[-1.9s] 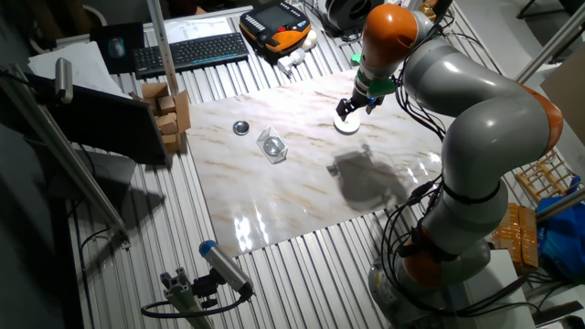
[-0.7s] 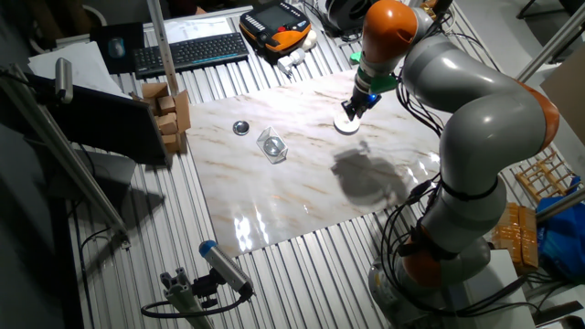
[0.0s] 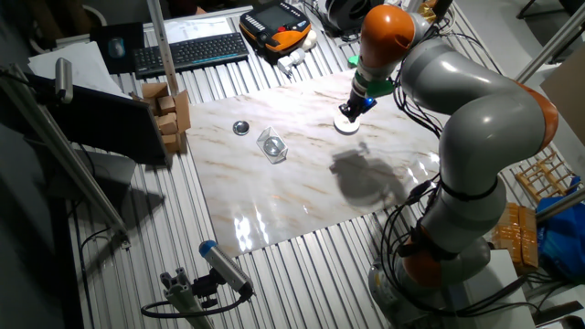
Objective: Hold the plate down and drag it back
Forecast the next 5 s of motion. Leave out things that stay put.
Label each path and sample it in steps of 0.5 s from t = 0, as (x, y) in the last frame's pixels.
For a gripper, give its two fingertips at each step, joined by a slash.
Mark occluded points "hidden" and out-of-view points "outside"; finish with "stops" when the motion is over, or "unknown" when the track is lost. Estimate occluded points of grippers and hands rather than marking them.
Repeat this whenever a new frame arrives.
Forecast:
gripper: (350, 121)/(350, 121) (342, 127)/(342, 127) (336, 133)/(336, 133) (333, 136)/(333, 136) (331, 137)/(331, 137) (326, 136)/(326, 136) (325, 137)/(325, 137) (325, 137)/(325, 137) (325, 137)/(325, 137) (322, 135)/(322, 135) (315, 134)/(315, 134)

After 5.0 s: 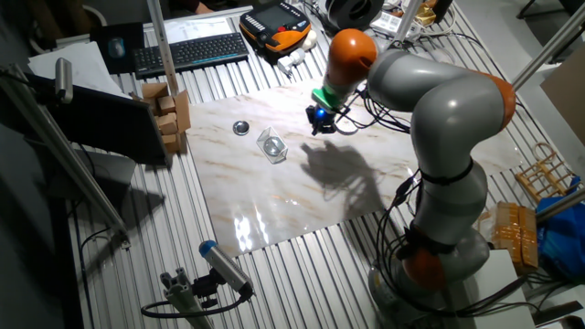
gripper: (314, 134)/(314, 134) (306, 133)/(306, 133) (301, 135)/(301, 135) (298, 136)/(298, 136) (294, 137)/(294, 137) (294, 138)/(294, 138) (294, 138)/(294, 138) (294, 137)/(294, 137) (291, 135)/(291, 135) (285, 135)/(285, 135) (283, 136)/(283, 136)

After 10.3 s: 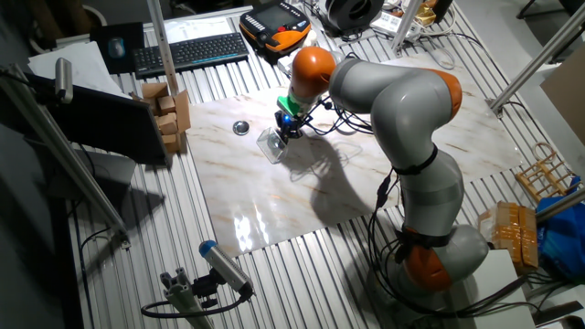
small round metal plate: (276, 142) (278, 141) (279, 139) (281, 138) (284, 136) (285, 134) (285, 134) (286, 133) (289, 132) (291, 130) (293, 129)
gripper: (282, 137)/(282, 137) (283, 136)/(283, 136) (285, 135)/(285, 135) (287, 134)/(287, 134) (290, 131)/(290, 131) (291, 131)/(291, 131) (288, 133)/(288, 133) (290, 132)/(290, 132) (293, 130)/(293, 130) (296, 129)/(296, 129) (298, 128)/(298, 128)

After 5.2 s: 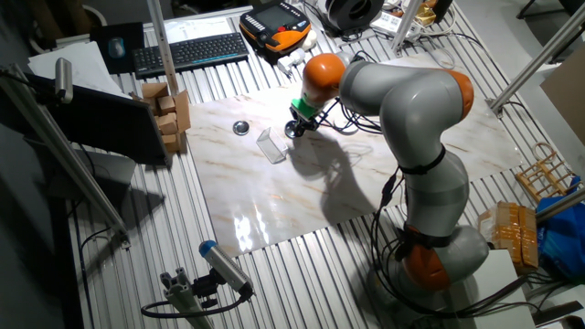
small round metal plate: (294, 129) (297, 128) (300, 127) (302, 126) (303, 126) (303, 126) (303, 126) (303, 126) (305, 125) (308, 123) (310, 120)
gripper: (299, 127)/(299, 127) (302, 126)/(302, 126) (304, 126)/(304, 126) (306, 125)/(306, 125) (308, 125)/(308, 125) (308, 125)/(308, 125) (307, 125)/(307, 125) (307, 125)/(307, 125) (308, 123)/(308, 123) (311, 121)/(311, 121) (314, 120)/(314, 120)

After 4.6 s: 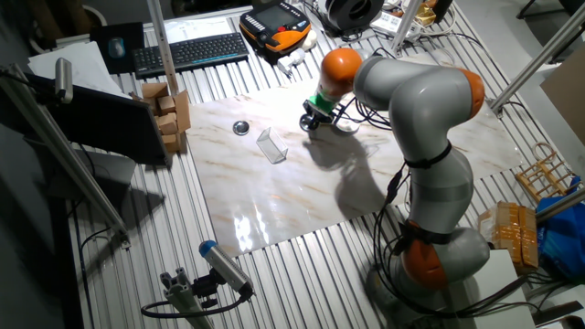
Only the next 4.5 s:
small round metal plate: (309, 122) (311, 120) (315, 118) (319, 116) (321, 114) (324, 112) (327, 110) (329, 109) (331, 108) (332, 106)
gripper: (312, 121)/(312, 121) (315, 119)/(315, 119) (318, 117)/(318, 117) (321, 114)/(321, 114) (324, 111)/(324, 111) (327, 110)/(327, 110) (330, 108)/(330, 108) (332, 107)/(332, 107) (335, 107)/(335, 107) (337, 107)/(337, 107)

